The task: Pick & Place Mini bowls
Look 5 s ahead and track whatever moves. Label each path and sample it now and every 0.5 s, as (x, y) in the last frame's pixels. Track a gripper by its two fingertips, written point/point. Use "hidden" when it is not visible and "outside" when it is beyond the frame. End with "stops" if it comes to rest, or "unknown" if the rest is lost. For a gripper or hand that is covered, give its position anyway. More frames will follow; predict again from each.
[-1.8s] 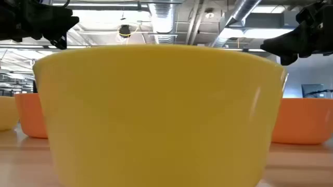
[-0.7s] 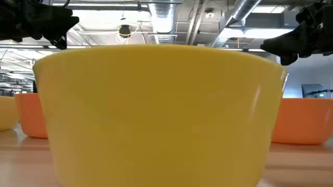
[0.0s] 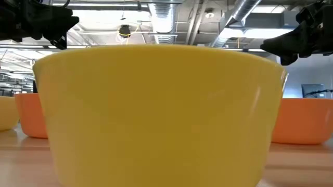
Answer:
robot's left gripper: (78, 19)/(72, 13) (78, 19)/(72, 13) (78, 19)/(72, 13) (78, 19)/(72, 13) (78, 19)/(72, 13) (78, 19)/(72, 13) (78, 19)/(72, 13) (78, 19)/(72, 13) (78, 18)/(72, 13) (79, 15)/(73, 9) (89, 21)/(86, 16)
robot's right gripper: (263, 44)/(260, 48) (263, 44)/(260, 48) (263, 44)/(260, 48) (263, 44)/(260, 48) (263, 44)/(260, 48) (263, 44)/(260, 48) (263, 44)/(260, 48) (263, 44)/(260, 48) (263, 44)/(260, 48) (263, 33)/(260, 37) (261, 21)/(258, 27)

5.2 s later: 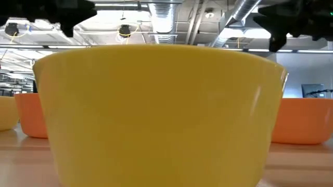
orange mini bowl: hidden hidden hidden hidden hidden hidden (234, 66) (219, 49) (208, 35) hidden hidden
robot's left gripper: (98, 12)/(96, 6) (113, 23)/(111, 19) (115, 28)/(114, 23) (115, 27)/(114, 22) stops
robot's right gripper: (256, 11)/(251, 18) (229, 35)/(228, 42) (242, 86)/(244, 90) (240, 108)/(243, 110) (235, 108)/(238, 111) (236, 112)/(236, 113) (227, 52)/(227, 53) outside (206, 43)/(206, 43) (206, 65)/(206, 65) (208, 63)/(209, 64)

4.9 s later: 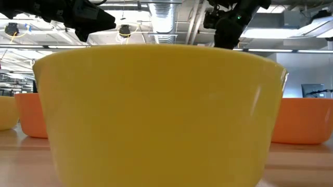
robot's left gripper: (116, 25)/(115, 20) (116, 25)/(115, 20) (116, 25)/(115, 20) (113, 9)/(110, 1) outside (129, 6)/outside (144, 60)/(140, 57) (157, 80)/(154, 79) (154, 100)/(150, 100) (146, 111)/(142, 112) (146, 104)/(146, 104)
robot's right gripper: (208, 64)/(208, 64) (208, 63)/(208, 64) (200, 44)/(201, 46) (215, 2)/(213, 7) (261, 65)/(260, 65) (260, 40)/(258, 44) (260, 55)/(257, 61) stops

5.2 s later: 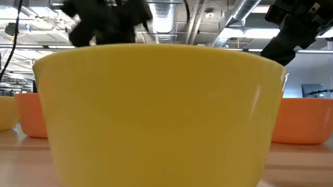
robot's left gripper: (149, 78)/(149, 78) outside (165, 31)/(165, 31) (167, 60)/(167, 60) (168, 60)/(168, 60) (170, 58)/(170, 58) (175, 53)/(175, 53) (176, 39)/(176, 39) (143, 27)/(142, 23) (77, 75)/(73, 70) (67, 101)/(64, 99)

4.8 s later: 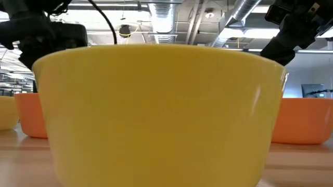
robot's left gripper: (68, 97)/(64, 95) (68, 104)/(66, 103) (70, 102)/(70, 102) (77, 100)/(76, 100) (74, 110)/(70, 111) (100, 75)/(100, 75) (127, 7)/(127, 7) (135, 48)/(135, 48) (133, 58)/(133, 58) (138, 64)/(137, 64) (141, 63)/(141, 63)

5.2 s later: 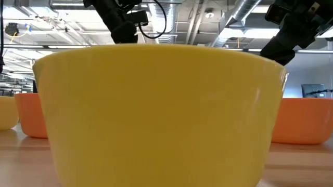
green mini bowl: hidden hidden hidden hidden hidden hidden hidden (150, 21) (144, 49) hidden hidden
robot's left gripper: (142, 62)/(143, 62) (141, 33)/(140, 33) (131, 13)/(128, 9) (144, 57)/(138, 53) (144, 94)/(137, 94) (154, 109)/(151, 110) outside (153, 14)/(153, 14) (147, 43)/(147, 43) (144, 48)/(144, 48) (144, 53)/(144, 52)
robot's right gripper: (261, 53)/(257, 59) (261, 54)/(257, 59) (254, 56)/(251, 62) (242, 60)/(240, 65) (240, 68)/(237, 73) (248, 58)/(242, 65) stops

